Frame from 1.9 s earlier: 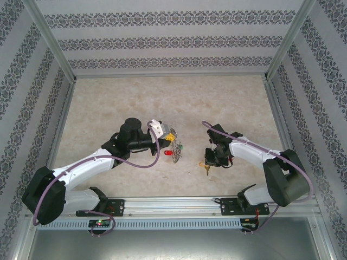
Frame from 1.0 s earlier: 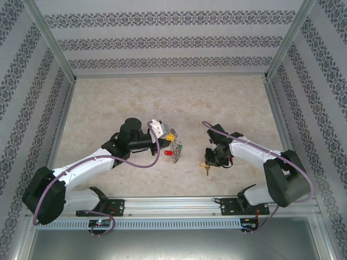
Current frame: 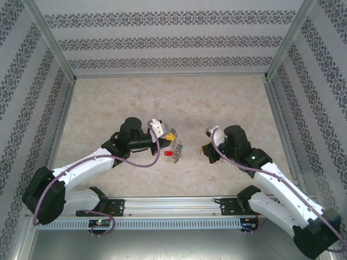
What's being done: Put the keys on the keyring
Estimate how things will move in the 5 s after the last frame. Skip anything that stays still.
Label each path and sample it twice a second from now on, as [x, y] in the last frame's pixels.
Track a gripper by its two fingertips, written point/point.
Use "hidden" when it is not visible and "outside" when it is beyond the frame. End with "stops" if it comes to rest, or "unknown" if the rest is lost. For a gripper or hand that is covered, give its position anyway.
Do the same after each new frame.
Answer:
key with yellow tag: [203, 148] [196, 147] [190, 145] [185, 142] [182, 140] [181, 139] stops
robot's right gripper: [202, 147]/[202, 147] [195, 146]/[195, 146] [189, 143]/[190, 142] [184, 143]/[184, 142] [181, 140]/[181, 139] [180, 138]/[180, 138] [179, 139]/[179, 139] [181, 135]/[181, 135] stops

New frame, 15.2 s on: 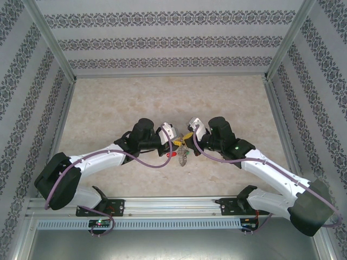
key with yellow tag: [184, 139] [183, 139] [184, 139] [185, 138] [185, 138] [184, 139] [184, 139] [187, 140] [188, 141] [188, 142] [183, 147]

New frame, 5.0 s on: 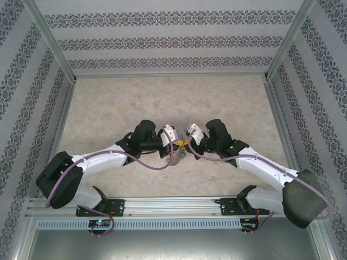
large metal keyring disc: [179, 148] [182, 148] [178, 147] [174, 150] [167, 162] [173, 165] [174, 165] [174, 164] [174, 164] [174, 165] [173, 161]
key with yellow tag: [183, 147] [185, 151] [183, 152] [181, 154] [181, 160] [190, 165] stops
robot's left gripper: [182, 143]/[183, 144] [183, 143]/[183, 143] [179, 141]/[179, 142] [167, 142]/[167, 143] [179, 156]/[179, 156] [186, 160]/[186, 168] [160, 142]/[170, 149] [147, 162]/[159, 160] [153, 165]/[163, 163] [158, 162]/[166, 161] [158, 161]/[167, 159]
robot's right gripper: [183, 145]/[183, 145] [189, 141]/[190, 140] [191, 139]/[196, 137] [192, 137]/[199, 136] [203, 134]/[209, 136] [199, 142]/[205, 144] [187, 150]/[193, 151] [183, 153]/[188, 154] [182, 155]/[187, 155] [180, 160]/[185, 160] [182, 157]/[182, 157]

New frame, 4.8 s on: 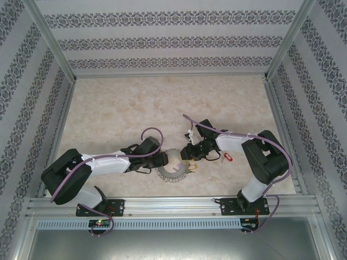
large metal keyring disc: [173, 165] [173, 151] [178, 119] [180, 108] [183, 97] stops
key with yellow tag: [192, 167] [189, 162] [187, 135] [187, 126] [188, 117] [189, 121] stops
robot's left gripper: [159, 162]/[166, 160] [153, 149]/[164, 146] [156, 120]/[165, 115] [169, 107]/[171, 105] [171, 94]/[172, 94] [171, 90]/[172, 91] [171, 94]/[171, 95] stops
robot's right gripper: [180, 159]/[183, 159] [184, 149]/[185, 149] [192, 118]/[192, 118] [193, 108]/[193, 108] [197, 103]/[201, 104] [210, 111]/[213, 109] [192, 126]/[194, 123] [191, 122]/[193, 119] [190, 120]/[192, 117] stops

